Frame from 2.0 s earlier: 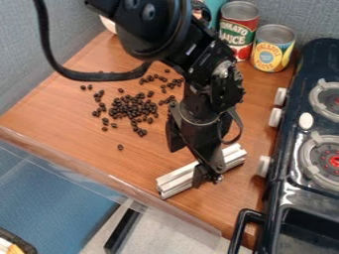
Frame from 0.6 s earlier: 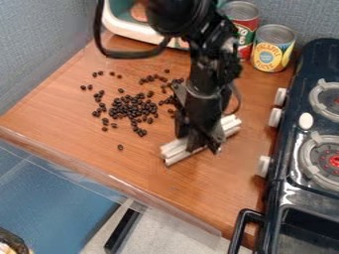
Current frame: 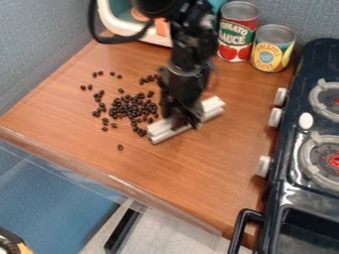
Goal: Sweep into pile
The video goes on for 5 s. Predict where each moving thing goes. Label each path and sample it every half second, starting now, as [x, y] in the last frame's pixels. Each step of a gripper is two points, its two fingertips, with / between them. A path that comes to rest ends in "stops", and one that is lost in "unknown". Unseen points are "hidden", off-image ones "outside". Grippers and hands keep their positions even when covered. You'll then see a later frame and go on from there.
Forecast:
silver aluminum bar: [186, 120] [150, 109] [136, 104] [133, 97] [171, 87] [198, 86] [201, 83] [190, 83] [173, 83] [150, 83] [122, 84]
dark coffee beans: [132, 103] [124, 100] [122, 99] [119, 99] [119, 99] [119, 99] [119, 99] [119, 99] [118, 99] [114, 99] [105, 99]
black robot gripper: [168, 118]/[176, 130] [133, 107]/[144, 117] [119, 105]/[132, 113] [117, 101]/[131, 107] [156, 92]/[172, 97] [187, 92]/[204, 97] [191, 90]/[208, 93] [179, 92]/[196, 94] [164, 92]/[181, 94] [140, 90]/[158, 91] [114, 92]/[132, 92]

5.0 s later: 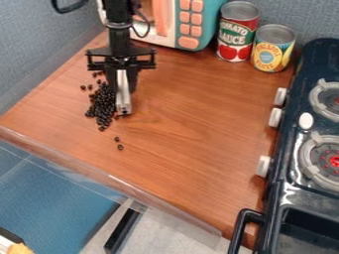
silver aluminum bar: [122, 84] [107, 82] [111, 84] [126, 103] [141, 121] [132, 132] [134, 138] [136, 133] [136, 118] [124, 108] [89, 107]
dark coffee beans: [105, 99] [99, 99] [99, 99] [99, 99] [99, 99] [99, 99] [99, 99] [99, 98] [99, 98] [96, 96] [83, 93]
black robot gripper: [114, 92]/[132, 92] [99, 90]/[116, 89] [100, 91]/[116, 93] [110, 109]/[124, 115] [121, 127]/[132, 137] [111, 138]/[121, 150] [113, 142]/[123, 154] [117, 134]/[126, 145] [118, 119]/[127, 130] [106, 108]/[115, 119] [71, 108]/[83, 118]

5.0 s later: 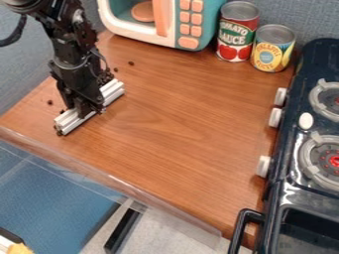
silver aluminum bar: [89, 107] [81, 104] [105, 100] [140, 93] [151, 80] [151, 68] [137, 69] [117, 79] [109, 82] [102, 83] [86, 84]
dark coffee beans: [83, 93] [77, 94] [77, 94] [77, 94] [77, 94] [77, 94] [77, 94] [76, 94] [73, 94] [71, 94] [65, 94]
black robot gripper: [71, 108]/[83, 118] [63, 106]/[76, 114] [88, 102]/[101, 111] [126, 96]/[141, 103] [139, 83]/[155, 88] [141, 74]/[157, 77] [128, 75]/[145, 76] [108, 87]/[126, 87] [100, 91]/[118, 91] [94, 92]/[112, 91] [77, 93]/[95, 93]

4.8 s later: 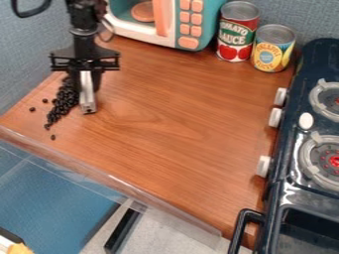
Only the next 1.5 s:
silver aluminum bar: [86, 83] [85, 85] [106, 93] [161, 109]
black robot gripper: [77, 92]/[95, 92] [76, 93]/[94, 94] [96, 99]/[114, 102] [148, 113]/[165, 119]

